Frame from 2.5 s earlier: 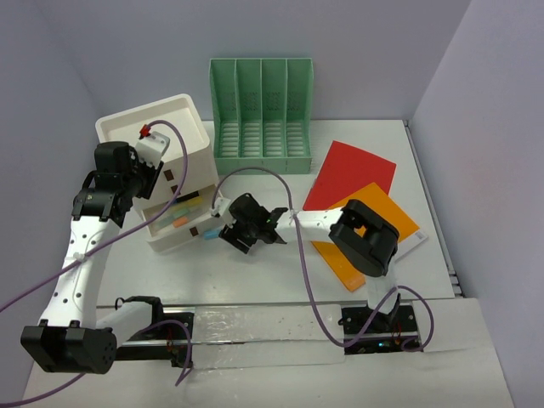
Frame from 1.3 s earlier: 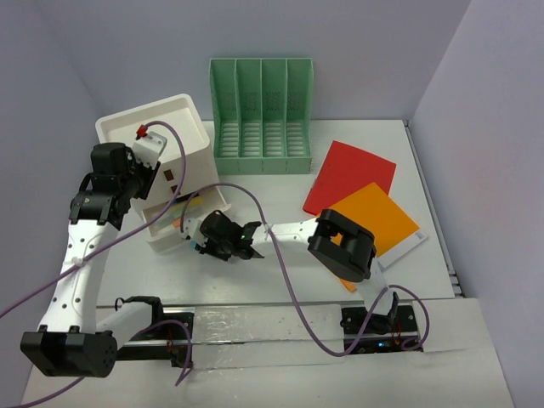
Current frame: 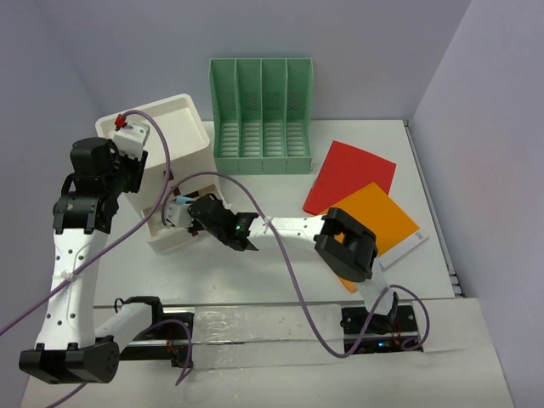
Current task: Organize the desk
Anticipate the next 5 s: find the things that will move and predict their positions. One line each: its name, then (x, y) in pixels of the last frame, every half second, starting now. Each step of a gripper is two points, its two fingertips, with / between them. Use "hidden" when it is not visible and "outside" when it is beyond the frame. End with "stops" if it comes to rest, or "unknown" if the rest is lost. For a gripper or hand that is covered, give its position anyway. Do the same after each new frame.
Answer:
white plastic drawer: (184, 219) (184, 219) (184, 219) (184, 219) (182, 213) (179, 207) (177, 201) stops
robot's left gripper: (125, 166)/(139, 170) (125, 169)/(140, 174) (91, 137)/(117, 141) (83, 144)/(107, 144) (96, 153)/(117, 152) (98, 151)/(117, 150) (99, 150)/(118, 150) (100, 149)/(118, 151) (102, 149)/(120, 151) (99, 132)/(118, 134) (180, 116)/(197, 127)
robot's right gripper: (203, 208)/(203, 202) (197, 207)/(198, 191) (198, 212)/(209, 205) (199, 237)/(208, 235) (198, 235)/(207, 235) (187, 223)/(196, 224) (182, 205)/(191, 207) (179, 198)/(187, 200) (188, 199)/(208, 197) (308, 196)/(331, 208) (404, 220)/(414, 248)

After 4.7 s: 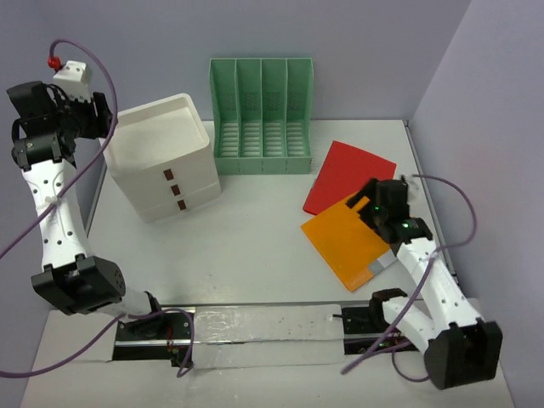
orange folder: (364, 235) (364, 235) (363, 234) (345, 226) (332, 222) (326, 222) (326, 218) (341, 201) (372, 159) (369, 97) (332, 64)
robot's left gripper: (98, 115)/(118, 118) (217, 130)/(231, 142) (285, 175)/(294, 190) (294, 202)/(302, 214) (290, 206)/(299, 218) (289, 205)/(297, 217) (289, 204)/(297, 216) (288, 206)/(296, 218) (262, 149)/(274, 164) (165, 118)/(188, 129) (129, 133)/(153, 139)
robot's right gripper: (349, 202)/(368, 220) (414, 229)/(421, 258) (399, 242)/(404, 269) (373, 220)/(383, 242) (351, 220)/(364, 237) (340, 225)/(350, 239) (336, 228)/(336, 229) (343, 216)/(345, 217) (370, 184)/(373, 184) (356, 102)/(359, 103) (324, 82)/(328, 82)

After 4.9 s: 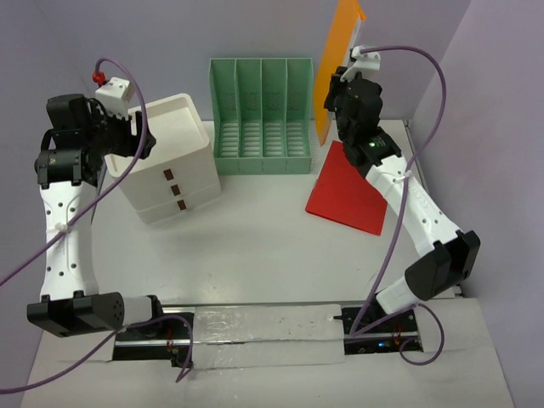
orange folder: (337, 65) (320, 62) (304, 64) (297, 76) (298, 87) (299, 92) (302, 96) (299, 95) (300, 101) (303, 106) (303, 107)
robot's left gripper: (130, 132)/(155, 139) (130, 134)/(153, 139) (131, 134)/(153, 139) (133, 136)/(155, 141) (134, 136)/(155, 141) (135, 137)/(156, 142) (136, 138)/(157, 143) (136, 138)/(157, 143) (136, 138)/(157, 144) (137, 139)/(158, 145) (140, 140)/(160, 146)
robot's right gripper: (332, 80)/(336, 81) (318, 74)/(321, 74) (297, 89)/(300, 88) (296, 97)/(299, 97) (294, 109)/(298, 110) (296, 110)/(300, 110) (298, 103)/(301, 103) (295, 107)/(299, 107) (295, 115)/(298, 115) (293, 122)/(319, 121) (346, 124)/(370, 136)

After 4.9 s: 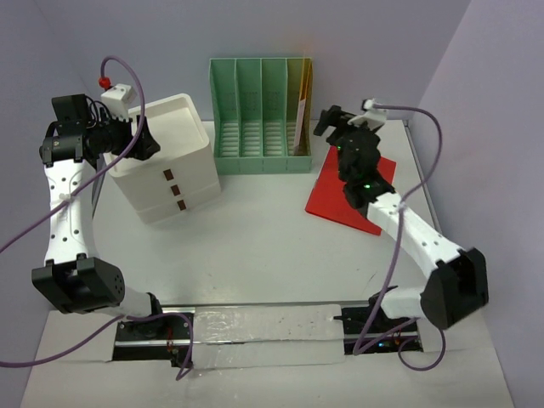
red folder: (354, 187) (354, 187) (354, 187) (353, 185) (352, 182) (351, 178) (353, 175) (355, 176) (356, 178) (356, 179) (357, 182)
robot's left gripper: (139, 141)/(159, 146) (150, 137)/(169, 144) (167, 142)/(185, 152) (164, 144)/(183, 155) (164, 144)/(182, 155) (164, 144)/(182, 155) (198, 154)/(213, 169) (283, 199)/(285, 221) (313, 200)/(314, 222) (324, 194)/(329, 215) (327, 193)/(330, 206)
robot's right gripper: (325, 111)/(352, 119) (358, 189)/(376, 205) (350, 218)/(359, 239) (360, 210)/(364, 228) (363, 211)/(365, 225) (363, 216)/(363, 216) (365, 204)/(365, 204) stops

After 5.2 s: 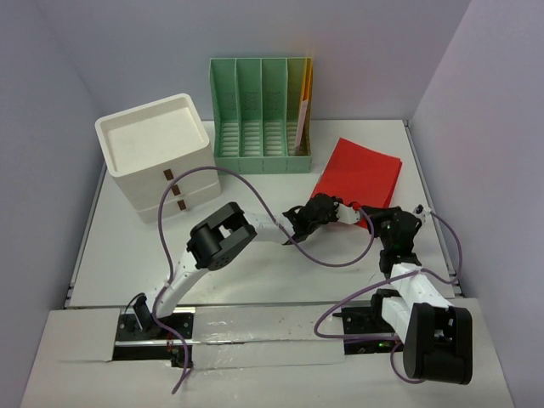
red folder: (358, 184) (359, 182) (355, 177) (339, 160) (338, 156) (338, 155) (341, 159) (343, 163) (342, 164) (336, 161) (331, 159)
robot's left gripper: (329, 198)/(329, 198) (328, 191)/(328, 191) (329, 172)/(329, 172) (313, 152)/(313, 152) (310, 149)/(310, 149) (309, 147)/(309, 147) (311, 154)/(311, 154) (320, 160)/(320, 160) (316, 164)/(316, 164) (312, 162)/(312, 162) (313, 158)/(313, 158)
robot's right gripper: (364, 207)/(364, 207) (381, 176)/(391, 197) (399, 182)/(417, 202) (391, 167)/(419, 173) (322, 209)/(342, 196) (301, 229)/(319, 217) (331, 182)/(356, 180) (310, 171)/(335, 161) (302, 188)/(324, 176) (305, 192)/(330, 188) (328, 190)/(331, 190)

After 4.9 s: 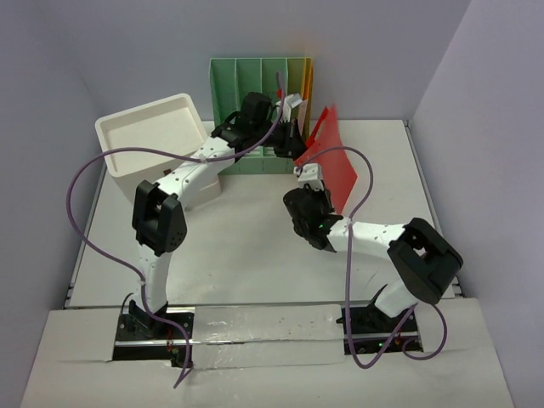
red folder: (328, 160) (351, 155) (363, 119) (332, 68) (289, 56) (275, 63) (272, 72) (269, 80) (268, 89) (266, 97) (265, 103)
robot's left gripper: (313, 158)/(313, 158) (306, 147)/(319, 152) (254, 81)/(279, 102) (121, 82)/(158, 91) (91, 99)/(130, 103) (88, 106)/(125, 108) (89, 108)/(124, 109) (87, 109)/(122, 110) stops
robot's right gripper: (327, 190)/(330, 190) (343, 193)/(347, 193) (359, 173)/(362, 174) (347, 87)/(352, 86) (284, 70)/(288, 69) (275, 86)/(279, 86) (271, 89)/(274, 89) (268, 93)/(271, 93) (267, 111)/(270, 111) (268, 121)/(271, 121) (263, 126)/(280, 124)

